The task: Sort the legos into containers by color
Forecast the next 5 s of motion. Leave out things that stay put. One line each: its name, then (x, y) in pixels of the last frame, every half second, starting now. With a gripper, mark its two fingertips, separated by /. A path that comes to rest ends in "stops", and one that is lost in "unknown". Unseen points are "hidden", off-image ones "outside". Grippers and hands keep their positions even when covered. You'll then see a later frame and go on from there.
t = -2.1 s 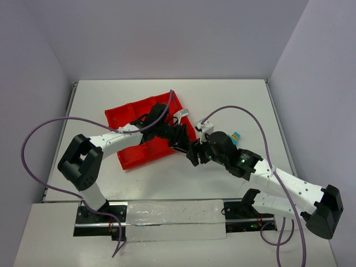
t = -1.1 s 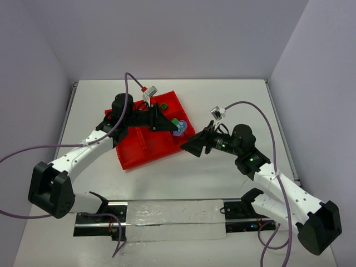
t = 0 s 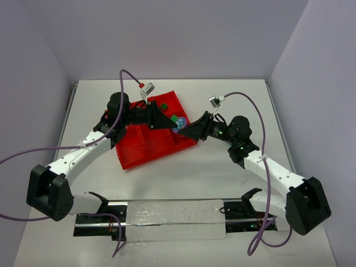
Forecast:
green lego brick: (174, 119) (174, 121) (173, 121) (173, 121) (171, 120) (164, 114) (153, 114) hidden hidden hidden hidden
purple lego with flower print: (180, 125) (179, 127) (179, 128) (179, 127) (180, 128) (184, 127) (194, 112) (195, 112) (192, 111) stops
robot's left gripper: (176, 125)/(177, 125) (176, 127)/(177, 127) (174, 127)/(177, 127) (172, 126)/(174, 126) (171, 125)/(173, 125) (164, 115)/(166, 114) (149, 121)/(154, 119) (149, 131)/(155, 130) (150, 133)/(157, 132) (159, 100)/(166, 100) (163, 105)/(169, 104)
robot's right gripper: (178, 130)/(180, 128) (178, 127)/(179, 125) (178, 126)/(179, 125) (179, 126)/(180, 125) (180, 127)/(181, 126) (184, 124)/(187, 124) (195, 112)/(201, 112) (191, 110)/(198, 110) (191, 111)/(197, 111) stops

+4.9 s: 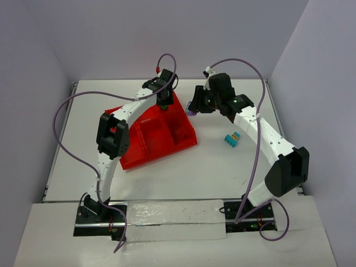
purple lego with flower print: (191, 109) (190, 110) (189, 110) (179, 113) (160, 129) (155, 135) (155, 142) stops
long teal lego brick: (231, 141) (231, 141) (231, 141) (231, 141) (231, 141) hidden (231, 141) (231, 141) (231, 141) (226, 135) (198, 124)
small yellow lego brick: (234, 137) (234, 137) (234, 137) (234, 137) hidden hidden (234, 137) (234, 137) (234, 136) (229, 130) (199, 118)
small teal lego brick: (236, 135) (236, 135) (236, 135) (236, 135) hidden hidden (236, 135) (236, 135) (236, 134) (231, 128) hidden
robot's left gripper: (163, 104)/(169, 104) (162, 105)/(170, 105) (159, 101)/(174, 101) (130, 80)/(147, 76) (118, 96)/(135, 91) (120, 96)/(136, 91) (120, 100)/(136, 94) (121, 100)/(137, 94) (120, 102)/(137, 96) (123, 95)/(140, 90) (173, 118)/(184, 117)
robot's right gripper: (189, 108)/(196, 108) (188, 109)/(194, 109) (187, 109)/(194, 109) (175, 113)/(181, 112) (158, 129)/(164, 127) (146, 129)/(159, 124) (221, 115)/(231, 119) (232, 128)/(243, 138) (232, 133)/(239, 138) (229, 129)/(233, 133) (195, 114)/(201, 117)

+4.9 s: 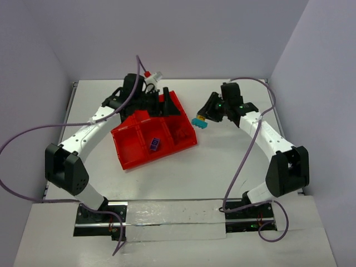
long teal lego brick: (199, 123) (192, 126) (191, 128) (190, 128) (190, 129) (188, 134) (174, 130) (146, 119) (121, 109) (122, 111) (133, 114)
small yellow lego brick: (201, 117) (193, 120) (192, 122) (191, 122) (191, 122) (190, 129) (175, 125) (146, 113) (120, 104) (121, 106) (132, 109)
small teal lego brick: hidden hidden hidden hidden hidden (190, 115) (188, 108) (175, 103) (150, 105) (146, 113) (142, 112)
robot's left gripper: (168, 115)/(180, 113) (176, 121)/(186, 119) (178, 127)/(187, 124) (181, 125)/(188, 123) (184, 126)/(187, 124) (181, 132)/(185, 131) (175, 132)/(178, 131) (138, 115)/(143, 113) (114, 109)/(118, 106) (114, 111)/(119, 108) (125, 113)/(130, 111)
robot's right gripper: (200, 113)/(205, 116) (191, 116)/(197, 119) (189, 117)/(195, 119) (188, 117)/(194, 120) (188, 118)/(194, 120) (188, 112)/(194, 115) (186, 107)/(192, 110) (178, 98)/(184, 100) (148, 103)/(154, 104) (140, 105)/(150, 107) (141, 99)/(151, 100)

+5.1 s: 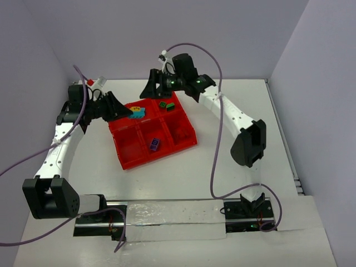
long teal lego brick: (136, 115) (145, 117) (145, 117) (145, 117) (145, 118) (145, 120) (142, 114) (137, 104) (140, 113) (141, 117) hidden
small yellow lego brick: (135, 109) (145, 111) (145, 112) (145, 112) (144, 111) (141, 102) (158, 92) (184, 84) (176, 99) (144, 121) (130, 139)
robot's left gripper: (128, 114)/(132, 112) (138, 114)/(139, 113) (138, 114)/(139, 114) (138, 114)/(139, 113) (138, 114)/(139, 114) (138, 117)/(139, 117) (136, 114)/(138, 112) (128, 100)/(131, 96) (130, 106)/(140, 99) (111, 92)/(126, 83) (87, 99)/(105, 88)
robot's right gripper: (140, 98)/(150, 98) (142, 104)/(149, 104) (144, 109)/(147, 110) (144, 112)/(146, 113) (144, 114)/(145, 114) (141, 102)/(142, 103) (162, 80)/(166, 83) (189, 76)/(194, 78) (177, 103)/(182, 103) (141, 124)/(147, 122) (130, 140)/(136, 138)

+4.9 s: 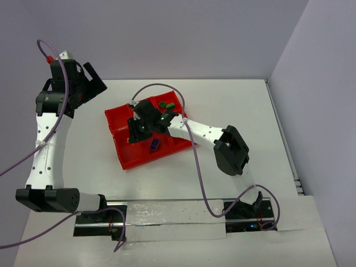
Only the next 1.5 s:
robot's left gripper: (87, 97)/(104, 85) (86, 104)/(104, 93) stops
robot's right gripper: (130, 142)/(136, 140) (124, 132)/(137, 128) (138, 119)/(155, 116) (206, 105)/(226, 108)

